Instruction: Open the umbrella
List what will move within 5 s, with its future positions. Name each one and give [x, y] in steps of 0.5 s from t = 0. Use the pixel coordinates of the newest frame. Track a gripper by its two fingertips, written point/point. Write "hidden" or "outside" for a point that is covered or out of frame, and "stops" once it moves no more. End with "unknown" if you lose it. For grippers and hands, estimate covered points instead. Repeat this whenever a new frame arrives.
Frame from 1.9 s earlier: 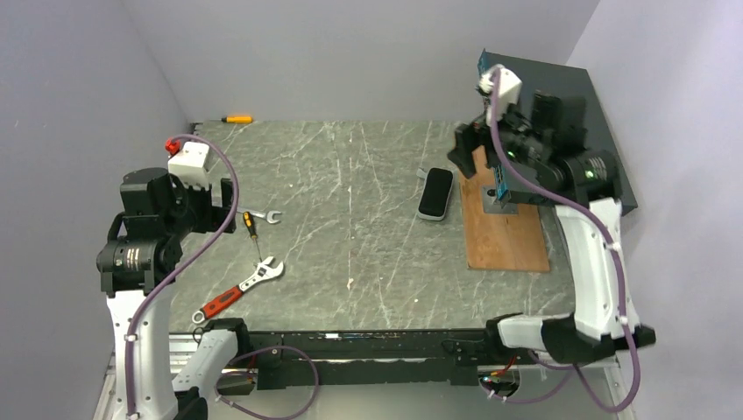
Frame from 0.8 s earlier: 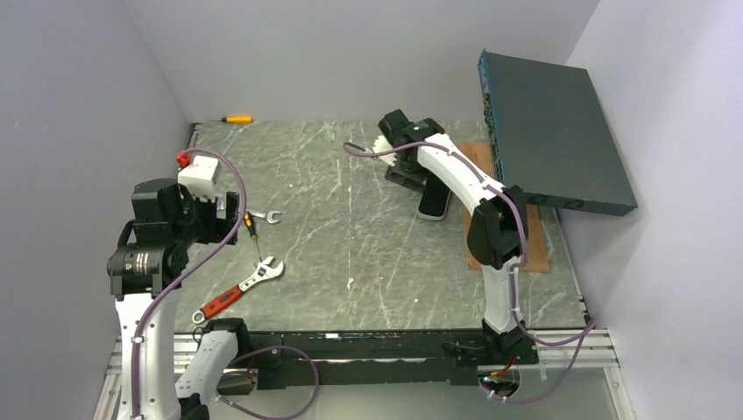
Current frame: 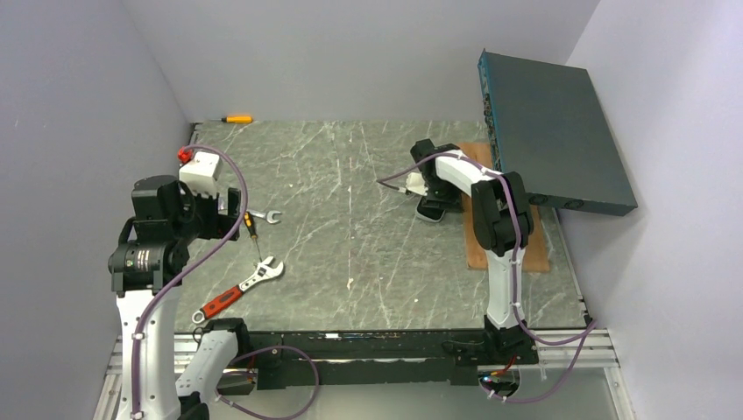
black zippered umbrella case: [438, 196] [392, 201] [370, 197] [366, 194] [362, 195] [361, 195] [361, 194] [357, 199] [342, 219] [339, 223] [339, 224]
robot's left gripper: [198, 207]/[239, 215] [211, 212]/[251, 220] [231, 215]/[264, 219] [257, 224]/[282, 235] [265, 232]/[286, 252] [277, 219]/[297, 225] [276, 203]/[296, 208] [266, 205]/[288, 211] [263, 213]/[283, 226] [270, 235]/[282, 254] [277, 238]/[285, 255]
robot's right gripper: [461, 211]/[464, 194] [404, 214]/[402, 196] [374, 218]/[371, 196] [377, 148]/[384, 135] [379, 188]/[383, 175] [373, 213]/[375, 197] [377, 161]/[385, 134] [369, 189]/[378, 173] [365, 222]/[374, 212] [370, 221]/[378, 200] [349, 233]/[346, 205]

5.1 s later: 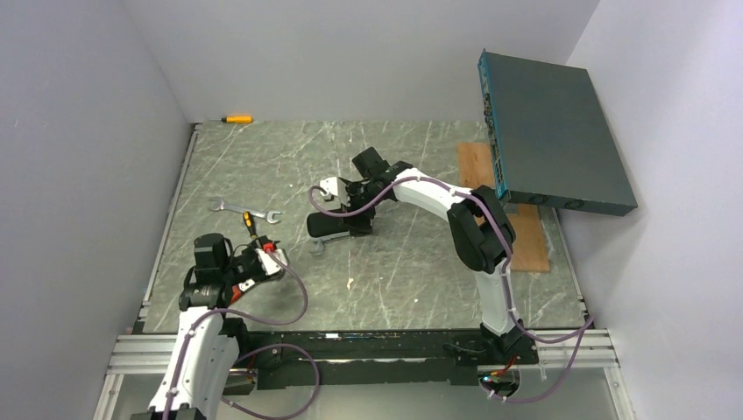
black zippered umbrella case: [339, 224] [348, 218] [358, 218] [373, 219] [376, 221] [377, 221] stops
robot's left gripper: [280, 243]/[286, 258] [292, 230]/[296, 239] [304, 198]/[307, 200] [324, 236]/[327, 238] [343, 239]/[346, 242] [351, 232]/[355, 236] [349, 229]/[349, 229] [340, 217]/[342, 219] [347, 225]/[352, 228] [352, 224]/[356, 225] [355, 227]/[359, 229]
robot's right gripper: [351, 234]/[349, 207] [366, 230]/[366, 210] [374, 231]/[374, 210] [390, 234]/[388, 213] [391, 235]/[389, 214] [393, 236]/[392, 216] [391, 236]/[393, 217] stops

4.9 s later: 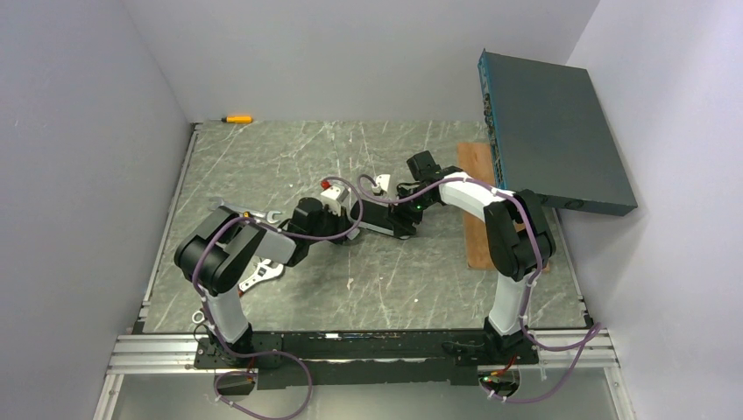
black zippered umbrella case: [381, 217] [381, 217] [380, 217] [380, 220] [377, 224] [374, 226] [372, 225] [373, 230] [373, 228] [375, 225] [378, 222]
robot's left gripper: [355, 227]/[358, 229] [357, 227]/[358, 228] [352, 224]/[352, 224] [349, 221]/[349, 221] [347, 233]/[347, 233] [345, 236]/[345, 236] [345, 236]/[345, 236] [344, 243]/[344, 243] [350, 251]/[350, 251] [355, 253]/[355, 253] [365, 252]/[365, 252]
robot's right gripper: [395, 236]/[398, 218] [396, 237]/[399, 218] [397, 236]/[399, 217] [398, 236]/[397, 216] [399, 235]/[390, 215] [396, 230]/[382, 213] [387, 230]/[385, 201] [381, 221]/[395, 208] [369, 224]/[387, 218] [375, 216]/[400, 210] [371, 223]/[395, 223]

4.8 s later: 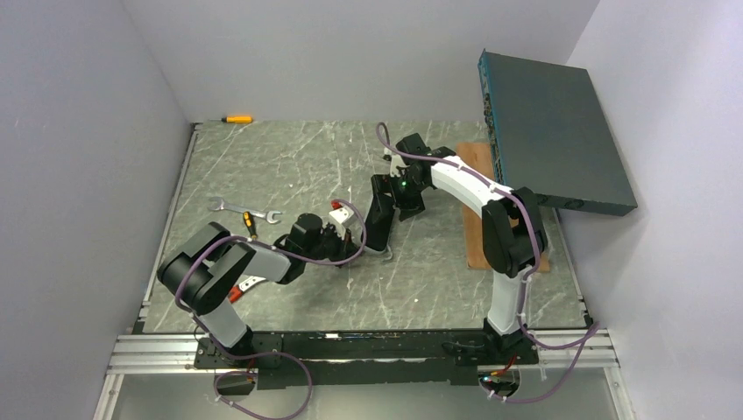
black zippered umbrella case: [380, 223] [376, 222] [371, 220] [370, 215] [373, 212] [375, 211] [372, 211] [371, 210] [375, 214] stops
robot's left gripper: [362, 252]/[362, 252] [364, 254]/[364, 254] [356, 250]/[356, 250] [351, 244]/[351, 244] [364, 243]/[364, 243] [366, 244]/[366, 244] [359, 242]/[359, 242] [345, 221]/[353, 226] [355, 226]/[365, 241] [360, 239]/[367, 246] [359, 241]/[359, 241]
robot's right gripper: [374, 221]/[399, 219] [380, 222]/[385, 222] [381, 221]/[381, 221] [378, 219]/[379, 219] [374, 216]/[391, 214] [380, 222]/[384, 222] [383, 224]/[384, 224] stops

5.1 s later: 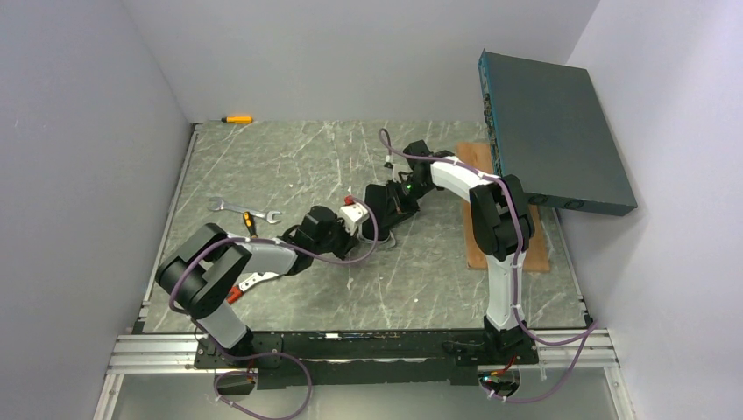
robot's left gripper: [358, 240]/[358, 240] [354, 231]/[354, 231] [347, 210]/[347, 210] [340, 227]/[340, 227] [351, 241]/[351, 241] [356, 244]/[356, 244] [360, 249]/[360, 249] [346, 245]/[346, 245] [344, 229]/[344, 229] [348, 213]/[348, 213] [347, 208]/[350, 208]
robot's right gripper: [386, 226]/[387, 226] [385, 226]/[385, 225] [387, 229]/[387, 228] [381, 221]/[390, 206] [384, 225]/[403, 211] [372, 216]/[397, 221] [376, 216]/[377, 217] stops

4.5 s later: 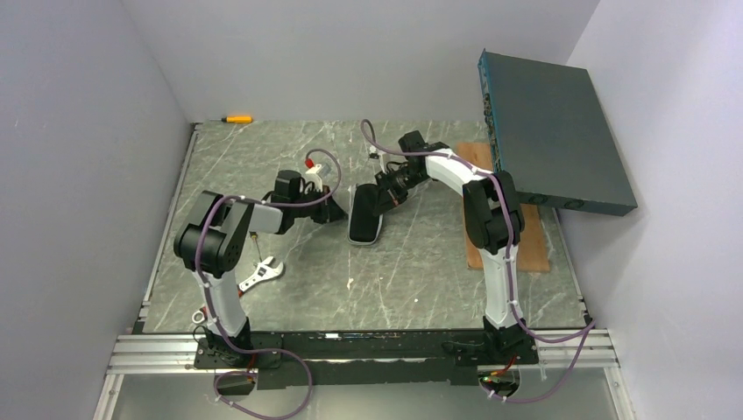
robot's left gripper: [347, 215]/[347, 215] [348, 208]/[350, 208] [317, 184]/[334, 188] [305, 187]/[323, 197] [295, 181]/[314, 193] [291, 193]/[311, 204] [289, 192]/[309, 203] [287, 199]/[308, 210] [284, 205]/[305, 214] stops
robot's right gripper: [376, 216]/[376, 216] [375, 216]/[376, 214] [381, 221]/[391, 218] [379, 211]/[381, 211] [341, 196]/[344, 194] [369, 200]/[376, 198] [375, 205]/[378, 204] [338, 210]/[345, 205] [333, 226]/[348, 211] [364, 211]/[382, 202] [354, 213]/[374, 206]

